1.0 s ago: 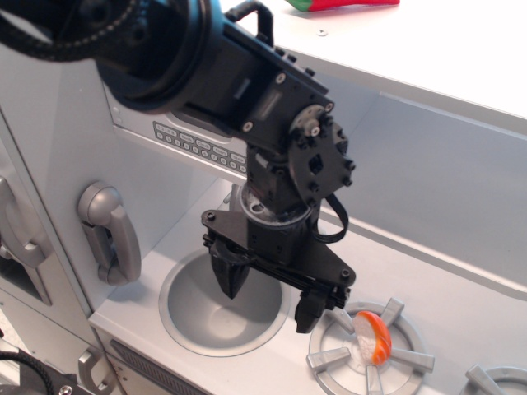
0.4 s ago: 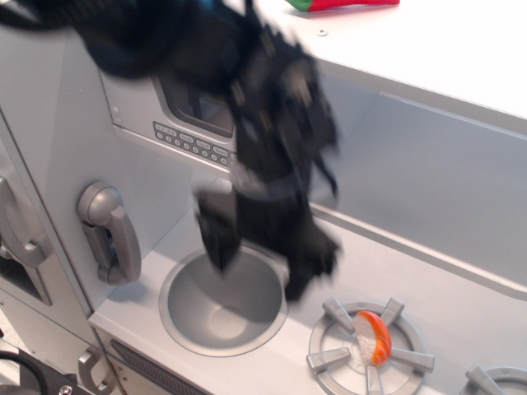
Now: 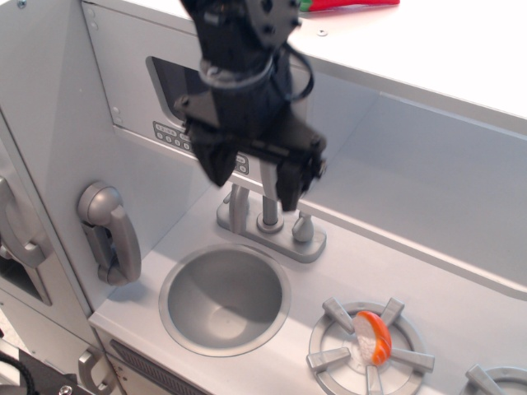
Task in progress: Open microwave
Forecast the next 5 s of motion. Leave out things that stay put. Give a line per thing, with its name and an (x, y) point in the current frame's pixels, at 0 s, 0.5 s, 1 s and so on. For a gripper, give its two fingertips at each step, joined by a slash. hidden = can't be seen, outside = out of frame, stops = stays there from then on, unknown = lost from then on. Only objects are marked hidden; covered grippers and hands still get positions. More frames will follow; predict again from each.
white microwave door with gray handle: (200, 101) (200, 101) (200, 101) (198, 104) (189, 117) (186, 119) (185, 119) (185, 120) (182, 122) (149, 140) (96, 163)
black robot gripper: (219, 184)/(288, 210) (229, 140)/(298, 162) (236, 124)/(292, 143) (243, 132)/(268, 140) (206, 152)/(228, 163) (187, 184)/(238, 224) (301, 213)/(371, 249) (333, 174)/(407, 204) (267, 123)/(331, 146) (200, 148)/(260, 175) (114, 163)/(171, 196)

